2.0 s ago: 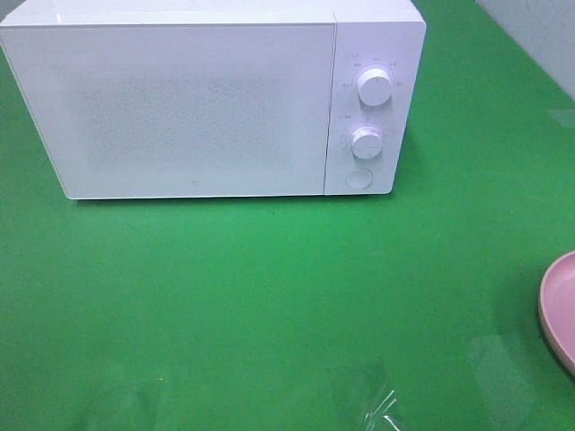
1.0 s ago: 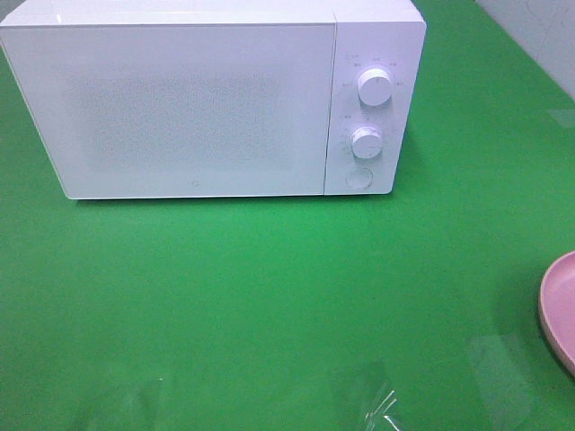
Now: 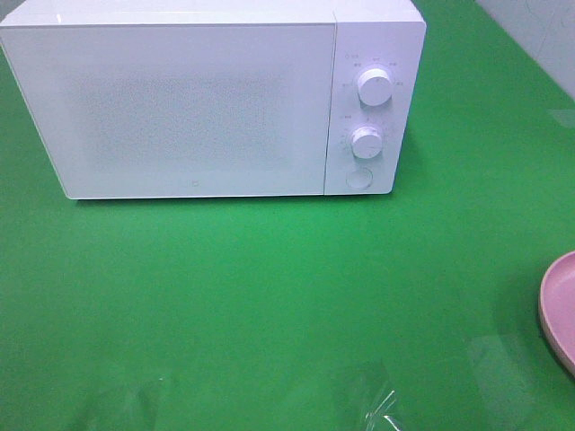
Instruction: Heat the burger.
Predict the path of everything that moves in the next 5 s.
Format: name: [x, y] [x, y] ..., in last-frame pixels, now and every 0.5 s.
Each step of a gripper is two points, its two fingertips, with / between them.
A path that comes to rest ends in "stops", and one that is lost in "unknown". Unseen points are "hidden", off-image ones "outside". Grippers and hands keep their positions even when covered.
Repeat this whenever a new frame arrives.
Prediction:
black robot gripper: outside outside outside [569, 89]/[573, 90] [548, 93]/[555, 94] [490, 106]/[498, 107] [444, 146]/[452, 147] [403, 171]/[410, 172] [369, 172]/[376, 173] [344, 172]/[351, 172] [354, 165]/[361, 166]

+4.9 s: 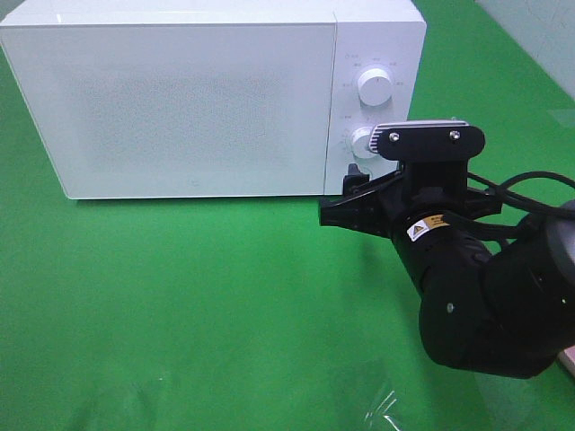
white microwave door: [180, 110] [180, 110] [180, 110] [180, 110] [180, 110] [180, 110] [180, 110] [180, 110] [170, 129] [143, 170] [91, 206]
black robot gripper: [350, 167]/[358, 167] [368, 159]/[375, 162] [367, 165]/[368, 172] [366, 178]/[367, 185] [364, 186]/[365, 193] [361, 184]/[362, 191] [359, 179]/[360, 186] [358, 174]/[359, 181] stops

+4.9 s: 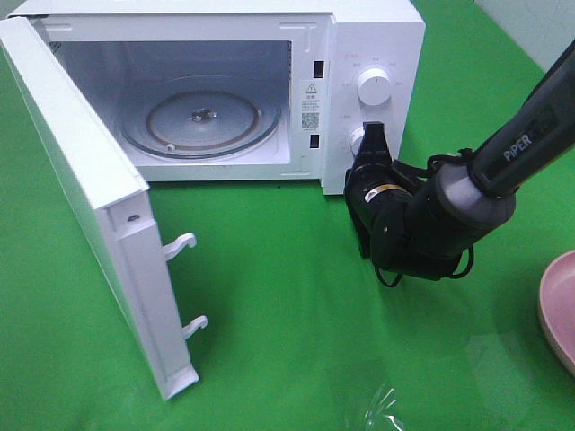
white microwave door: [97, 203] [65, 220] stops
black robot gripper: [355, 172]/[356, 180] [355, 170]/[356, 177] [359, 184]/[362, 190] [361, 200]/[365, 205] [362, 226]/[369, 230] [422, 258]/[435, 260] [459, 310]/[499, 311] [520, 317]/[562, 314] [533, 315]/[573, 306] [516, 319]/[561, 305] [510, 338]/[556, 319]

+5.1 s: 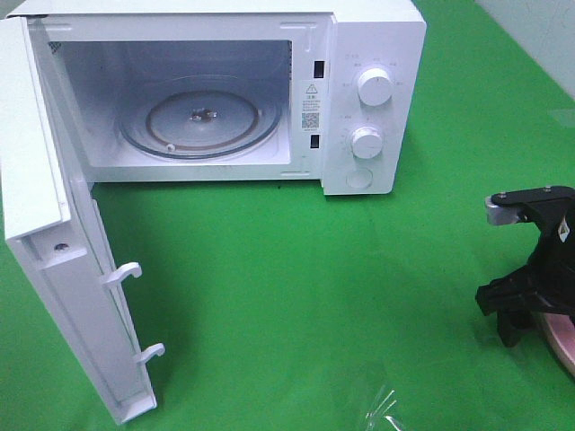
pink plate: [568, 311] [568, 311] [569, 312] [571, 312] [573, 312] hidden hidden hidden [573, 283] [570, 270] [563, 258]
black robot gripper: [509, 342]/[555, 322] [516, 338]/[557, 320] [526, 341]/[556, 324] [540, 343]/[561, 328] [557, 342]/[570, 331] [571, 342]/[573, 332] [571, 334]/[573, 326] [571, 320]/[573, 312] [571, 310]/[573, 298] [570, 292]/[573, 276] [570, 283]/[573, 267]

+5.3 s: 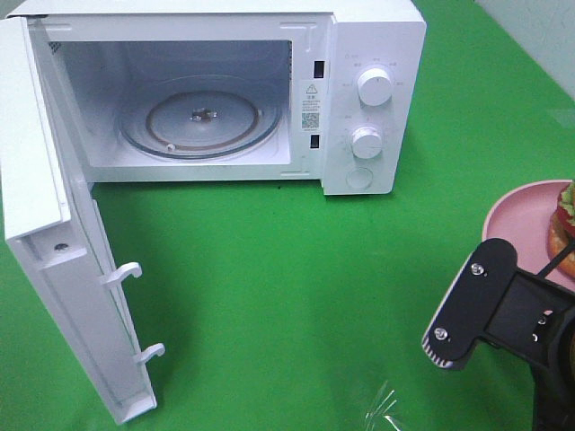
pink plate: [559, 251] [521, 244] [483, 236] [438, 229] [392, 222] [365, 229] [347, 257] [344, 242] [337, 235] [305, 214] [256, 200]
burger: [571, 226] [527, 209] [482, 192] [431, 177] [378, 168] [344, 178] [320, 211] [320, 195] [315, 187] [288, 167] [243, 154]
black robot gripper: [570, 278]/[573, 261] [544, 259]/[547, 242] [518, 240]/[521, 223] [483, 224]/[485, 207] [444, 211]/[444, 193] [424, 209]/[423, 192] [409, 228]/[407, 212] [410, 207]/[409, 191] [403, 199]/[401, 183] [369, 175]/[368, 159] [315, 159]/[313, 143]

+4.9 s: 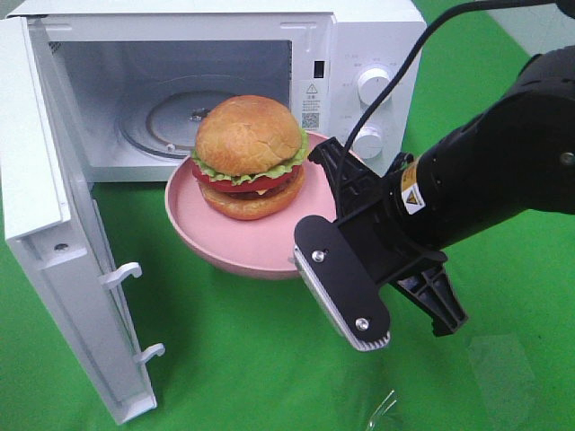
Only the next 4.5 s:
pink plate: [261, 204] [232, 187] [212, 171] [195, 156] [189, 147] [194, 136] [196, 120] [191, 120] [196, 125] [198, 125]
burger: [250, 157] [218, 141] [200, 129] [188, 115] [184, 108] [190, 99] [190, 85] [186, 85] [191, 89] [194, 89]
black robot gripper: [323, 163]/[322, 146] [282, 144]/[280, 128] [252, 125]/[250, 110] [231, 108]/[229, 94] [220, 100]/[218, 86] [217, 93]/[216, 80] [215, 83]/[213, 70] [208, 85]/[207, 73] [211, 91]/[209, 73] [213, 96]/[211, 66]

